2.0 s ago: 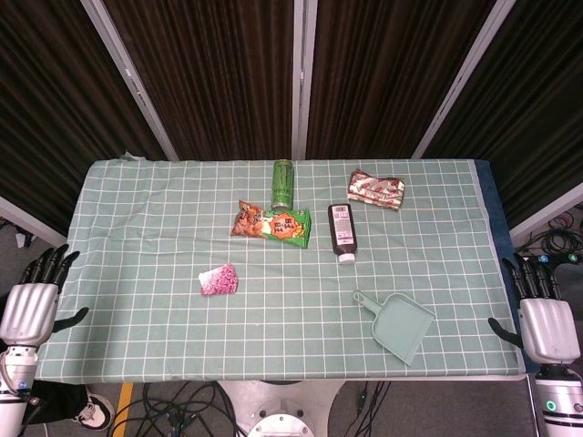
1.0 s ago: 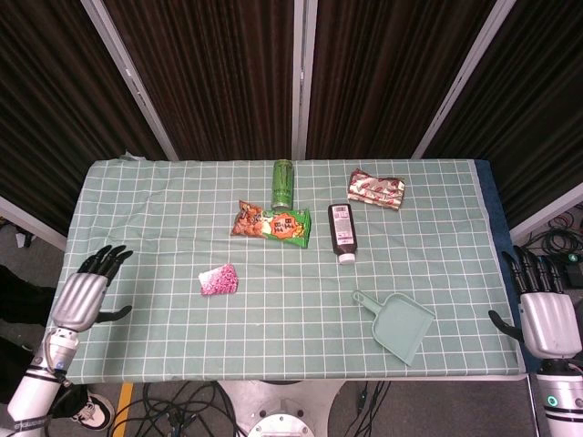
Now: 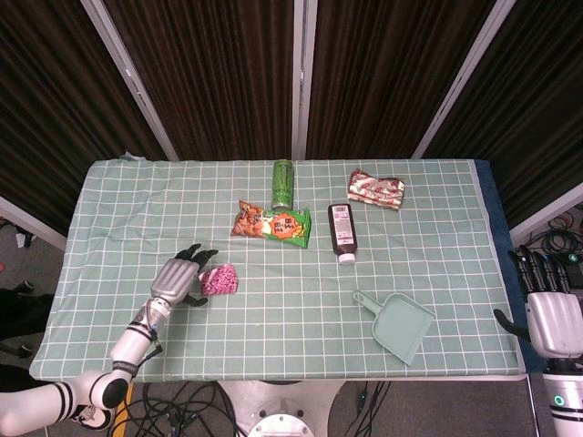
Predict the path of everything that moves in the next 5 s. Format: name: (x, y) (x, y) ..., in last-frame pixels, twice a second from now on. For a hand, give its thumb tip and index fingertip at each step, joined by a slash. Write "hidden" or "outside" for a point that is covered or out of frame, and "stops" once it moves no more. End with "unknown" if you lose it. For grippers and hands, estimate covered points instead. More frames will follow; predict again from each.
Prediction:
pink patterned playing cards: (219, 279) (219, 279) (219, 279) (219, 279) (219, 279) (218, 279) (217, 278) (214, 275) (202, 267) (180, 250) (180, 249)
left robot hand: (208, 300)/(218, 251) (216, 298)/(226, 253) (222, 299)/(232, 254) (223, 297)/(232, 255) (222, 295)/(230, 254) (222, 295)/(230, 255) (221, 294)/(228, 255) (218, 292)/(226, 252) (205, 281)/(211, 240) (181, 261)/(184, 218) (192, 273)/(194, 227)

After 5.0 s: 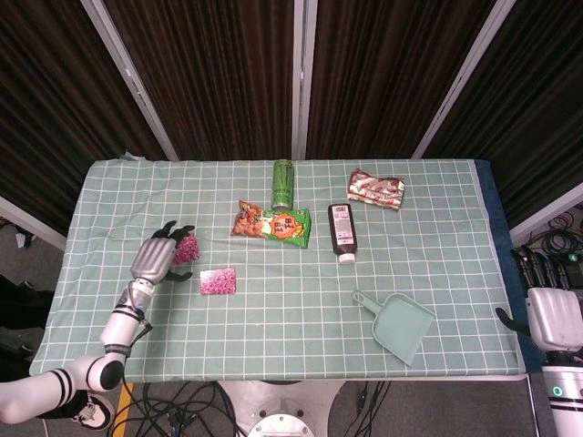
pink patterned playing cards: (218, 281) (218, 281) (218, 281) (218, 281) (218, 281) (218, 281) (218, 281) (215, 278) (206, 278) (171, 282) (169, 301)
left robot hand: (192, 273)/(194, 227) (220, 295)/(224, 249) (225, 296)/(230, 251) (224, 295)/(229, 251) (222, 295)/(228, 252) (221, 296)/(228, 254) (221, 294)/(226, 254) (219, 293)/(223, 254) (210, 292)/(213, 254) (176, 296)/(176, 257) (174, 313)/(175, 275)

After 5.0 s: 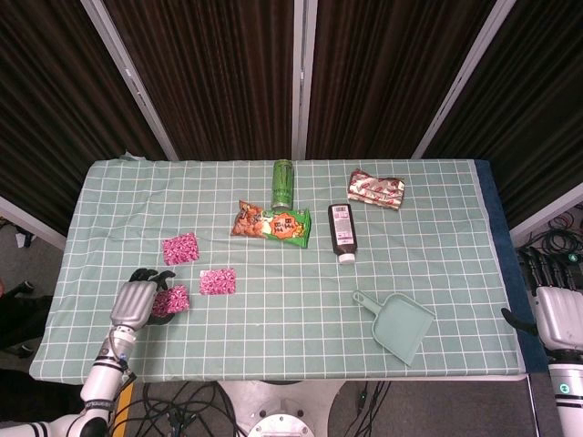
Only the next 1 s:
left robot hand: (174, 313)/(175, 275) (165, 310)/(163, 260) (133, 296)/(128, 244)

